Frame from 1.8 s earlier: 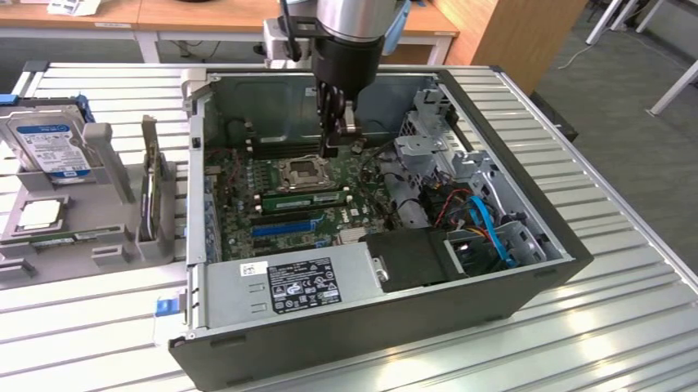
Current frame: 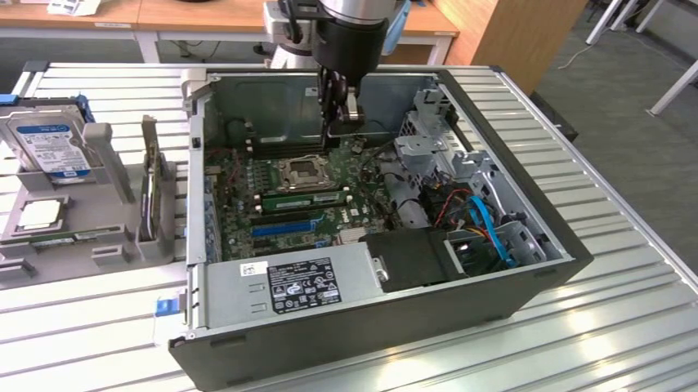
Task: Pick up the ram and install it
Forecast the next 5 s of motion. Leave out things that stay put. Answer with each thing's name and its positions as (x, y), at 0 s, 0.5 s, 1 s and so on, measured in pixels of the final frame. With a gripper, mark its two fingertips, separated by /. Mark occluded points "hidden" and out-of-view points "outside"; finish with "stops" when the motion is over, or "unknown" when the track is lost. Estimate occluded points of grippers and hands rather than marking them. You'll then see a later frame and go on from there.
black robot gripper: (330, 147)/(329, 143) (330, 147)/(329, 142) (330, 146)/(329, 142) (330, 146)/(329, 142) (331, 146)/(330, 141) (331, 145)/(330, 141) (333, 145)/(331, 140) (338, 145)/(337, 140) (343, 145)/(342, 140) (347, 145)/(346, 140) (350, 145)/(349, 140)

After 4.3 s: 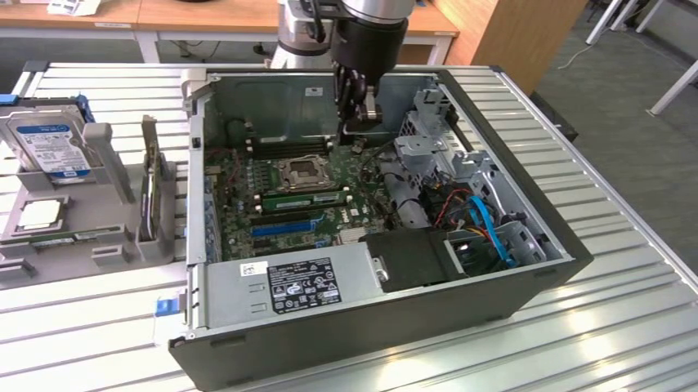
black robot gripper: (346, 145)/(345, 140) (349, 145)/(348, 140) (352, 145)/(351, 140) (355, 145)/(354, 140) (358, 145)/(357, 140) (359, 145)/(358, 140) (359, 145)/(358, 140) (358, 146)/(357, 142) (358, 149)/(357, 145) stops

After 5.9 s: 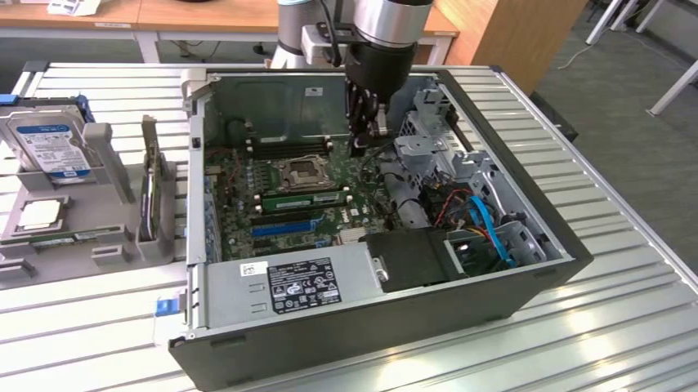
black robot gripper: (358, 157)/(357, 152) (357, 158)/(356, 154) (356, 160)/(355, 156) (356, 162)/(354, 158) (356, 164)/(354, 160) (355, 166)/(354, 162) (355, 169)/(354, 165) (354, 171)/(353, 167) (353, 174)/(352, 170) stops

